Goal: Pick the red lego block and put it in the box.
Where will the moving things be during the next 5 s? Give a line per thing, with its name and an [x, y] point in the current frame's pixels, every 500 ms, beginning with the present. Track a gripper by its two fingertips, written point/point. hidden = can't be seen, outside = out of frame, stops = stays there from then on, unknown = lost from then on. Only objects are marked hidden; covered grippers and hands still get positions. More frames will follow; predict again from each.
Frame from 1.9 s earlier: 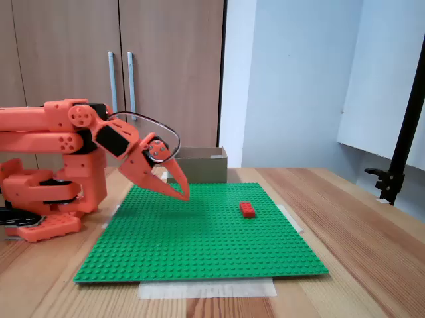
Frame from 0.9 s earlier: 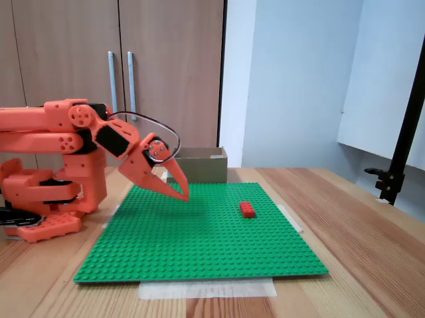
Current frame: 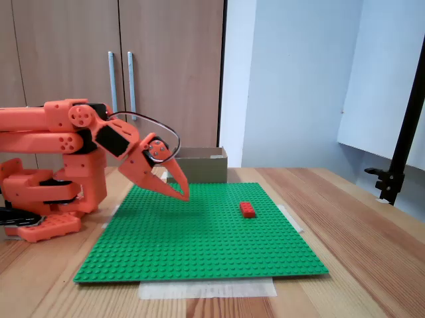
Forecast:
gripper: [186, 200]/[188, 198] [186, 200]/[188, 198] [186, 200]/[188, 198] [177, 209]/[179, 207] [189, 182]/[191, 180] [215, 167]/[217, 164] [242, 159]/[244, 156] [245, 173]/[249, 171] [243, 187]/[255, 184] [234, 199]/[264, 197] [234, 204]/[263, 202]

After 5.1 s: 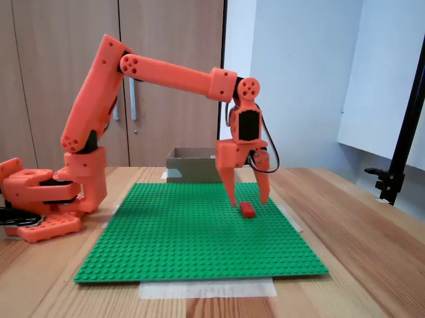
red lego block: [247, 210] [247, 210] [247, 210] [247, 210] [247, 209] [250, 195] [241, 156] [225, 135] [213, 135] [200, 136] [196, 138]
gripper: [234, 205]/[263, 203] [235, 208]/[263, 206] [235, 210]/[259, 209] [236, 212]/[254, 212] [241, 213]/[253, 211] [244, 198]/[256, 196] [235, 160]/[247, 157] [220, 138]/[231, 135] [208, 138]/[217, 135] [196, 138]/[204, 135] [192, 140]/[200, 137]

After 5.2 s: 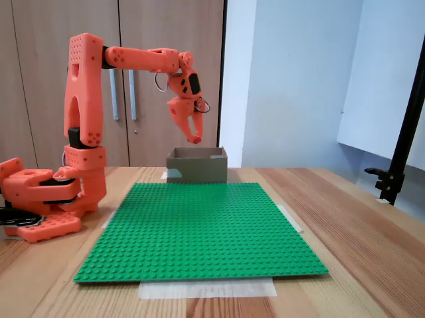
gripper: [191, 141]/[199, 138] [192, 141]/[200, 136] [192, 135]/[198, 132] [193, 132]/[194, 130] [192, 137]/[193, 135] [191, 155]/[193, 153] [187, 192]/[189, 190] [181, 208]/[183, 206] [184, 205]/[186, 203] [187, 199]/[189, 197] [187, 198]/[189, 196]

